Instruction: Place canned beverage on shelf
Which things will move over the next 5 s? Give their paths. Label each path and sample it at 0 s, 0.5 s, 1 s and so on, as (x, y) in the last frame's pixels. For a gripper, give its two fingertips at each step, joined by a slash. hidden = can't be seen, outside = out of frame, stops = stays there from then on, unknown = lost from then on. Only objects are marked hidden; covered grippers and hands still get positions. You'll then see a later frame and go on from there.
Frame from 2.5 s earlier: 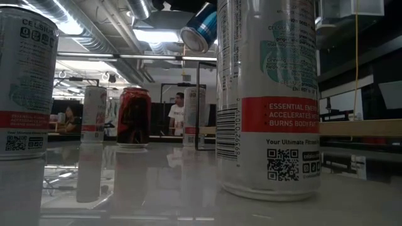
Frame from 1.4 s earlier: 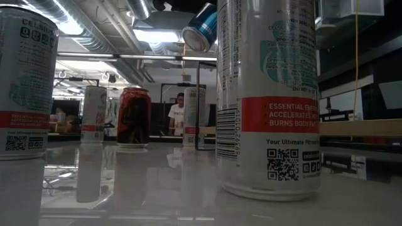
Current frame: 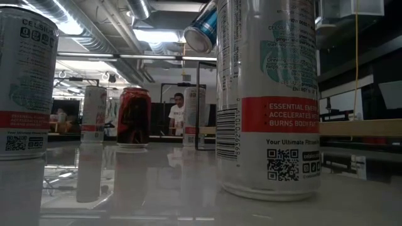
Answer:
blue and silver slim can: (212, 23) (213, 24) (214, 24) (218, 26) (230, 51) (229, 80) (226, 89) stops
robot's left gripper: outside outside outside (169, 2)/outside (168, 4)/outside stops
robot's right gripper: outside/(229, 13) outside/(230, 14) outside/(227, 14) outside/(226, 5) (232, 36)/(231, 46) (228, 56)/(227, 63) (226, 63)/(225, 69) (225, 71)/(224, 76) (225, 72)/(224, 77) stops

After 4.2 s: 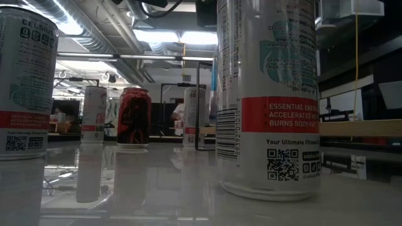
robot's left gripper: (168, 5)/outside (167, 5)/outside (168, 5)/outside (168, 5)/outside (169, 5)/outside (175, 22)/(182, 1) (178, 39)/(183, 20) (180, 43)/(187, 28) (180, 43)/(187, 28) (180, 44)/(189, 32) (180, 44)/(189, 32)
robot's right gripper: (224, 72)/(223, 77) (225, 73)/(223, 80) (225, 72)/(223, 79) (221, 40)/(220, 52) outside/(232, 5) outside outside/(300, 10) (320, 31)/(319, 35) (311, 35)/(311, 35) (300, 70)/(297, 71) (300, 95)/(296, 98)

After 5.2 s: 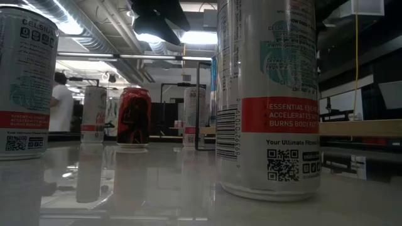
robot's right gripper: (301, 99)/(295, 102) (301, 106)/(296, 108) (300, 107)/(296, 110) (301, 107)/(296, 110) (306, 119)/(301, 120) (303, 119)/(301, 119) (298, 119)/(310, 119) (293, 119)/(314, 119) stops

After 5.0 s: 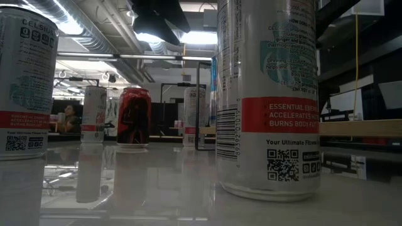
robot's right gripper: (292, 119)/(314, 120) (293, 119)/(314, 120) (292, 119)/(314, 120) (291, 119)/(315, 120) (287, 116)/(311, 119) (282, 106)/(306, 110) (281, 91)/(296, 95) (290, 91)/(286, 94) (300, 100)/(290, 103) (300, 115)/(289, 115) (300, 115)/(290, 116)

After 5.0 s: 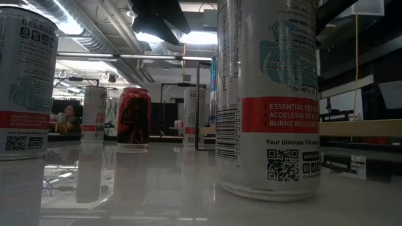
red Coca-Cola can: hidden hidden hidden hidden (319, 88) (319, 84) (309, 91) (306, 94) stops
robot's right gripper: (300, 115)/(290, 116) (295, 115)/(293, 116) (295, 113)/(299, 116) (310, 93)/(314, 97) (321, 71)/(321, 80) (313, 60)/(311, 72) (305, 78)/(302, 85) (305, 79)/(301, 87) (306, 78)/(302, 87) (299, 54)/(296, 66) (299, 56)/(293, 67)

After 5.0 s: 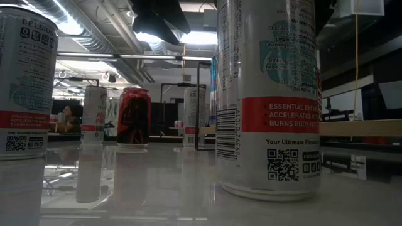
robot's right gripper: (299, 56)/(293, 67) (303, 72)/(296, 80) (301, 76)/(298, 82) (294, 76)/(304, 82) (291, 76)/(306, 82) (292, 76)/(308, 82) (291, 75)/(306, 80) stops

